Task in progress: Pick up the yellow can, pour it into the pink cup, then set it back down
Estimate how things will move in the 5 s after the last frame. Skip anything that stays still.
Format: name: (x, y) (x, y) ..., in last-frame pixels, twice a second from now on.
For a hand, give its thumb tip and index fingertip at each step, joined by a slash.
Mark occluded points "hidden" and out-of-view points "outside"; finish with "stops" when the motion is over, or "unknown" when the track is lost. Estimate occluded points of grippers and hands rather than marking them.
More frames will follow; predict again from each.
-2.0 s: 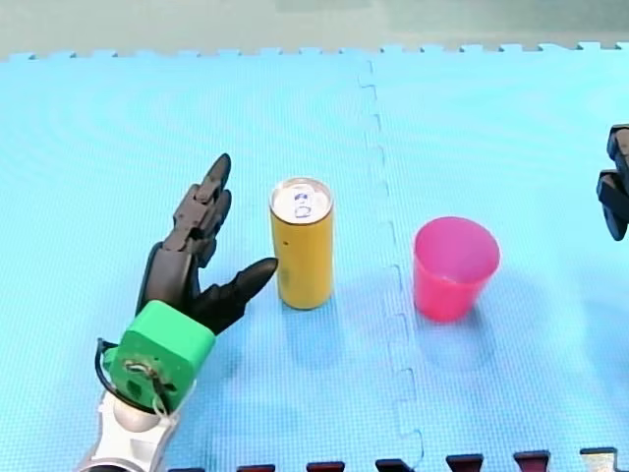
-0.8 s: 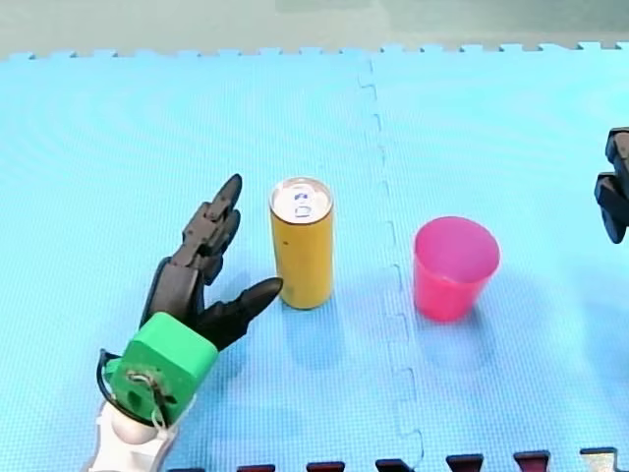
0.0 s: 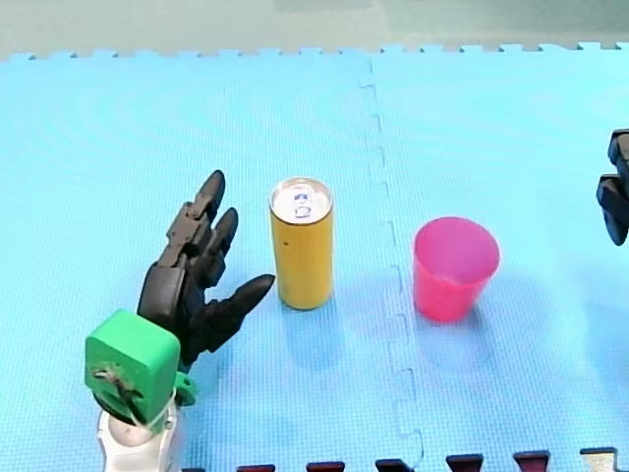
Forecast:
left robot hand: (272, 277)/(219, 172) (271, 277)/(219, 171) (278, 264)/(227, 160) (291, 260)/(243, 160) (308, 265)/(262, 166) (325, 271)/(282, 172) (322, 263)/(277, 167) (311, 247)/(263, 155) (316, 247)/(271, 153) (328, 256)/(286, 158) (337, 260)/(292, 160)

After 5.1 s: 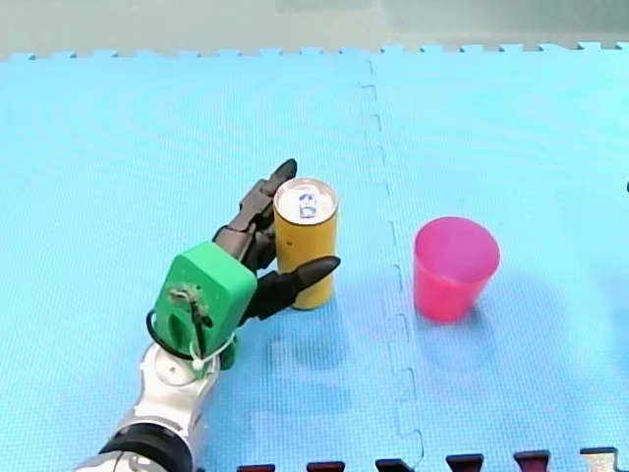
left robot hand: (338, 261)/(293, 160) (338, 262)/(295, 163) (328, 269)/(283, 177) (318, 276)/(271, 190) (316, 276)/(264, 187) (315, 278)/(259, 185) (315, 283)/(264, 187) (321, 280)/(271, 184) (329, 275)/(277, 180) (342, 268)/(290, 172) (349, 270)/(296, 170)

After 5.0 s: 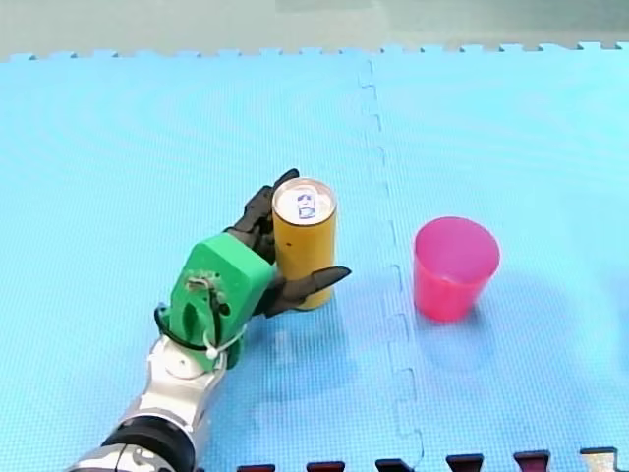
yellow can: (305, 243) (308, 244) (302, 243) (299, 242) (297, 235) (305, 189) (308, 177) (317, 155) (327, 145) (339, 152) (365, 162)
left robot hand: (349, 270)/(296, 170) (352, 272)/(300, 172) (339, 256)/(293, 197) (335, 257)/(289, 196) (334, 250)/(286, 188) (343, 205)/(289, 144) (347, 195)/(296, 132) (355, 181)/(318, 112) (365, 175)/(335, 103) (376, 185)/(350, 111) (404, 200)/(385, 120)
right robot hand: outside outside outside outside outside outside outside outside (627, 234)/(624, 251) (627, 236)/(615, 254) (627, 236)/(608, 255)

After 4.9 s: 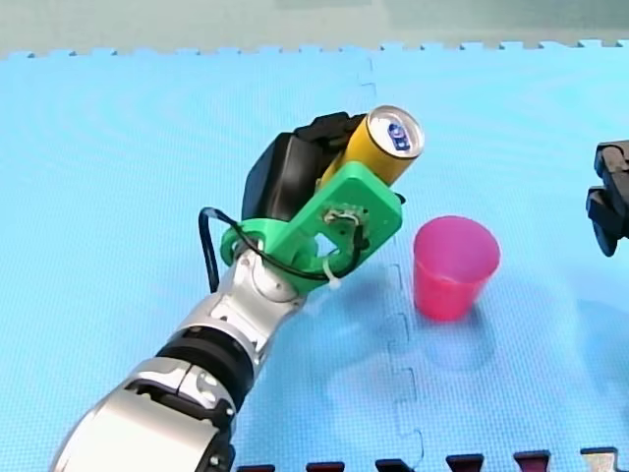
yellow can: (365, 163) (369, 159) (362, 159) (363, 159) (373, 158) (378, 167) (372, 182) (374, 191) (377, 180) (370, 151) (346, 149)
left robot hand: (404, 200)/(384, 121) (405, 202)/(390, 116) (391, 201)/(382, 111) (389, 203)/(384, 110) (396, 204)/(395, 110) (395, 214)/(402, 122) (383, 230)/(401, 142) (381, 237)/(406, 151) (387, 227)/(407, 138) (391, 195)/(384, 100) (377, 184)/(349, 96)

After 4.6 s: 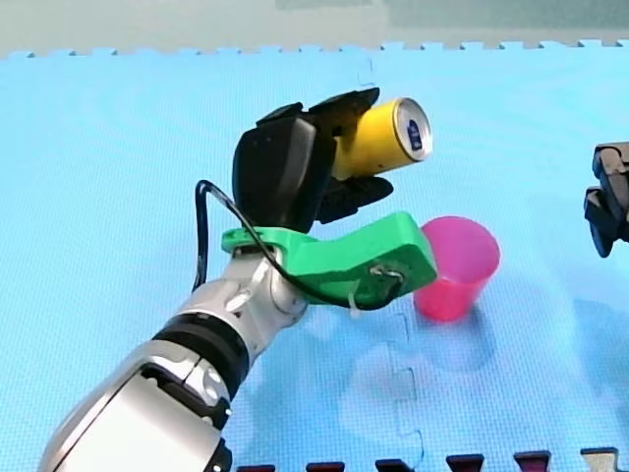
yellow can: (368, 145) (340, 150) (313, 156) (301, 164) (287, 180) (264, 206) (254, 222) (258, 223) (262, 213) (265, 210) (276, 219)
left robot hand: (392, 188)/(378, 90) (373, 183)/(341, 97) (353, 178)/(304, 104) (346, 180)/(286, 116) (329, 186)/(262, 136) (305, 214)/(241, 162) (299, 237)/(241, 171) (302, 238)/(245, 170) (303, 222)/(241, 166) (306, 216)/(243, 164) (316, 226)/(254, 172)
right robot hand: (625, 238)/(603, 256) (626, 238)/(607, 255) (627, 237)/(610, 255) (627, 237)/(612, 255) (627, 237)/(615, 255) (627, 238)/(617, 256) (627, 238)/(619, 255) (627, 236)/(622, 254) (627, 234)/(626, 252) stops

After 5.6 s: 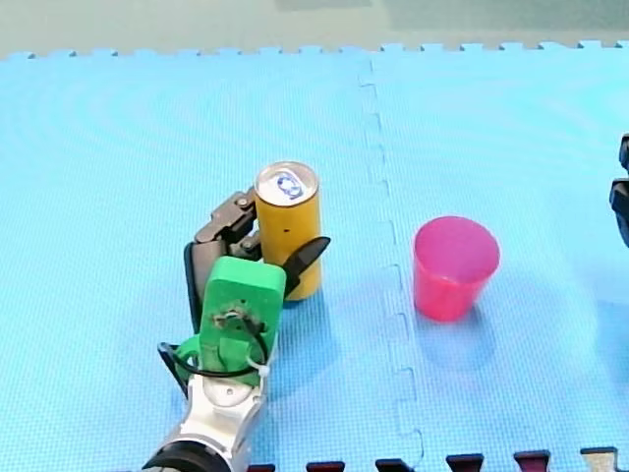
left robot hand: (328, 239)/(269, 183) (320, 227)/(257, 163) (316, 221)/(246, 156) (324, 228)/(250, 154) (329, 253)/(258, 168) (309, 267)/(245, 178) (283, 265)/(218, 177) (266, 266)/(195, 177) (251, 274)/(183, 171) (237, 281)/(173, 163) (236, 283)/(171, 166)

